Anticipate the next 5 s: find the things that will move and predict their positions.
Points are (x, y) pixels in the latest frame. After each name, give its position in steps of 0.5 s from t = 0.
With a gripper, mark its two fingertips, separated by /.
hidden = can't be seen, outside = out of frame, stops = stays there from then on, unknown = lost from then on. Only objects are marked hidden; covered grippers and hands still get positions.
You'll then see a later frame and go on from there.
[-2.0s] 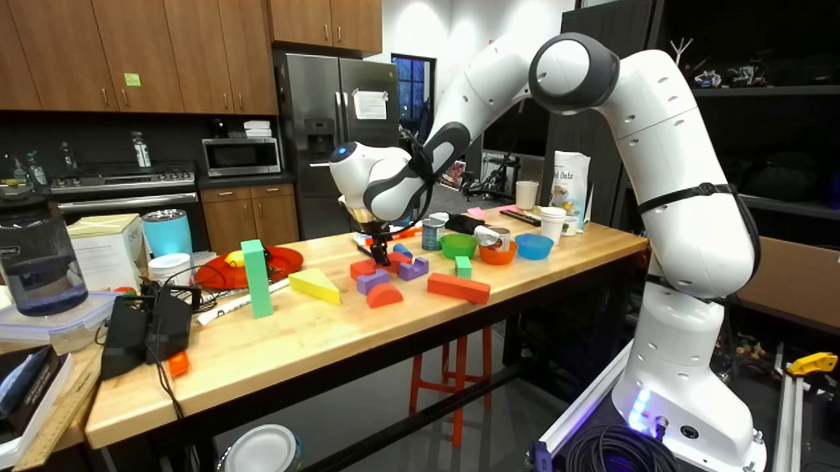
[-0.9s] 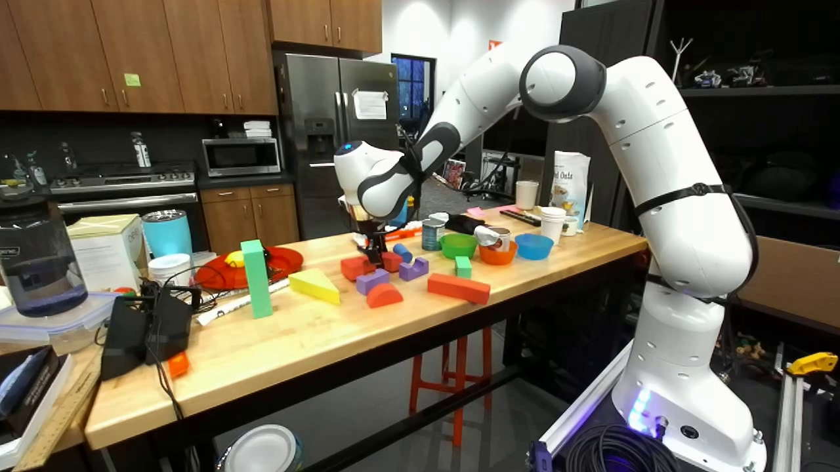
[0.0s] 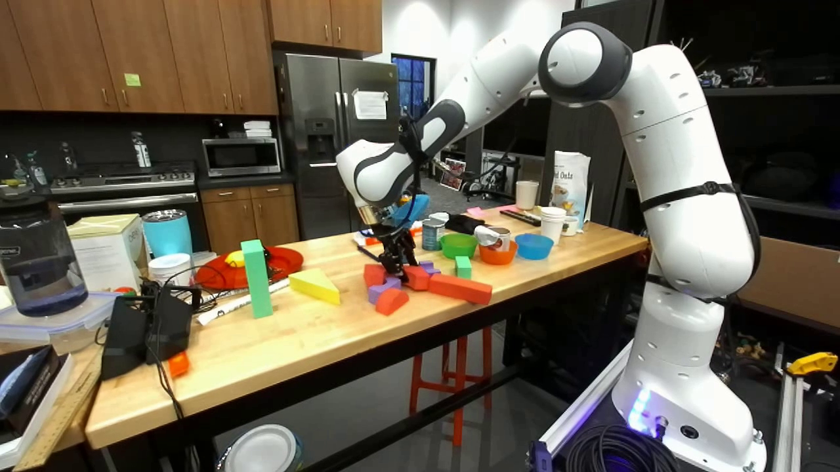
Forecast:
red arch block: (396, 277) (421, 280) (446, 284) (477, 297) (519, 293) (525, 281) (524, 268) (524, 255) (530, 249) (549, 242) (553, 235)
purple notched block: (385, 290) (396, 295) (407, 300) stops
gripper: (415, 268)/(407, 281) (445, 275)/(435, 287) (473, 277)/(460, 288) (506, 293)/(489, 303) (554, 290)/(536, 300) (592, 283)/(571, 292) (580, 270)/(564, 277) (543, 253)/(536, 262) (545, 248)/(539, 257) (574, 236)/(564, 247) (583, 230)/(572, 241)

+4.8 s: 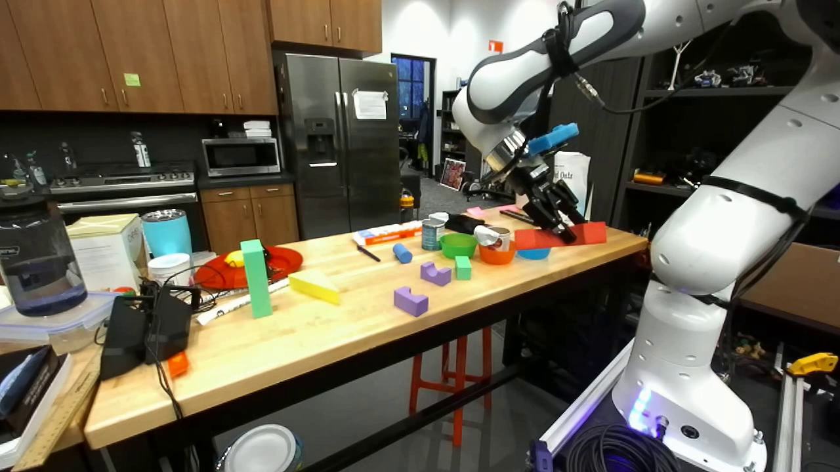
red arch block: (560, 236) (543, 234) (525, 233) (525, 229) (536, 225) (546, 220) (553, 211) (559, 203) (563, 206) (570, 214) (598, 212)
gripper: (584, 230)/(573, 242) (560, 231)/(552, 242) (536, 222)/(534, 235) (527, 228)/(524, 242) (538, 233)/(533, 246) (564, 203)/(561, 214) (571, 191)/(569, 200) (573, 193)/(571, 204) (574, 193)/(571, 204) (584, 200)/(577, 213) (621, 197)/(610, 213)

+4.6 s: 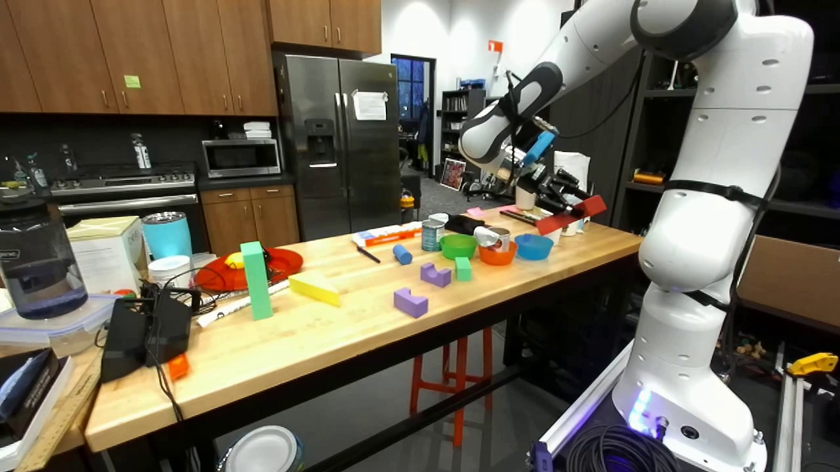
red arch block: (571, 215) (605, 211) (620, 199) (617, 190) (608, 184) (597, 172) (588, 158) (571, 161) (546, 183) (526, 204) (516, 217)
gripper: (590, 201)/(582, 215) (628, 194)/(617, 210) (644, 178)/(631, 196) (637, 171)/(626, 189) (625, 162)/(620, 179) (610, 154)/(606, 172) (603, 137)/(599, 158) (589, 143)/(581, 164) (566, 172)/(553, 187) (544, 200)/(528, 210) (537, 220)/(520, 228)

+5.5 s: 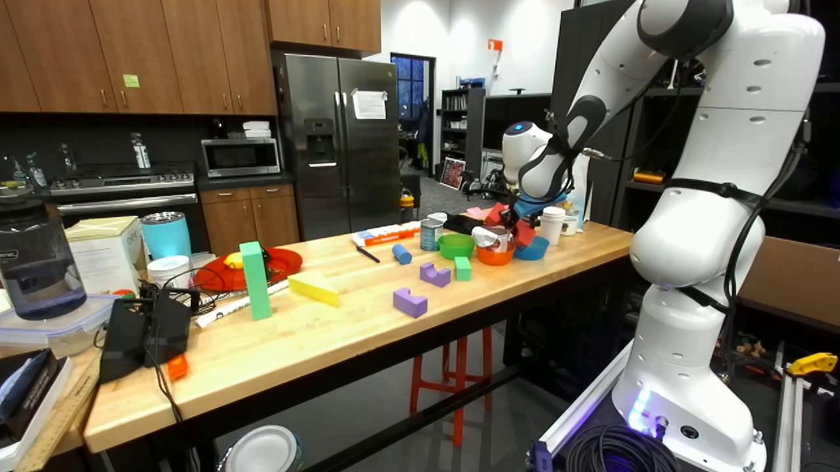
gripper: (531, 228)/(514, 235) (535, 228)/(512, 238) (551, 227)/(527, 239) (580, 212)/(556, 230) (596, 198)/(573, 219) (595, 195)/(573, 217) (598, 135)/(578, 161) (575, 84)/(556, 111) (541, 52)/(524, 81) (511, 34)/(496, 63) (499, 55)/(485, 82)

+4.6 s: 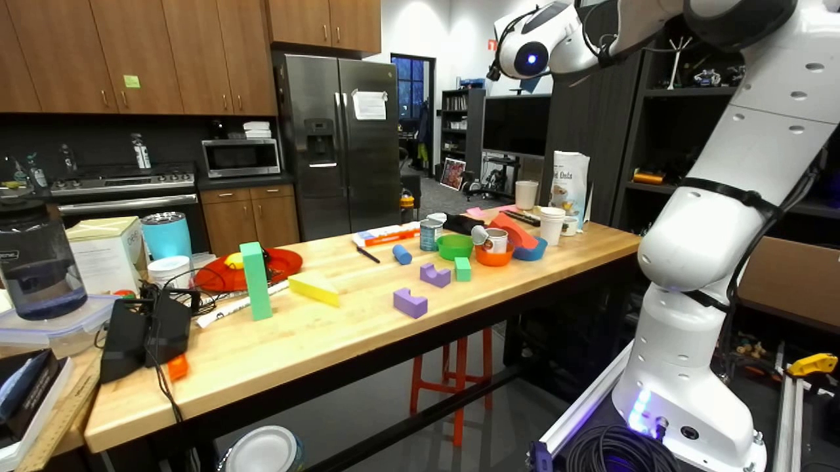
gripper: (506, 36)/(491, 65) (501, 59)/(486, 85) (520, 77)/(502, 101) (534, 90)/(515, 114) (536, 110)/(516, 135) (535, 145)/(511, 170) (527, 184)/(497, 209) (520, 221)/(485, 244) (517, 237)/(478, 258) (535, 226)/(496, 252) (535, 225)/(497, 252)

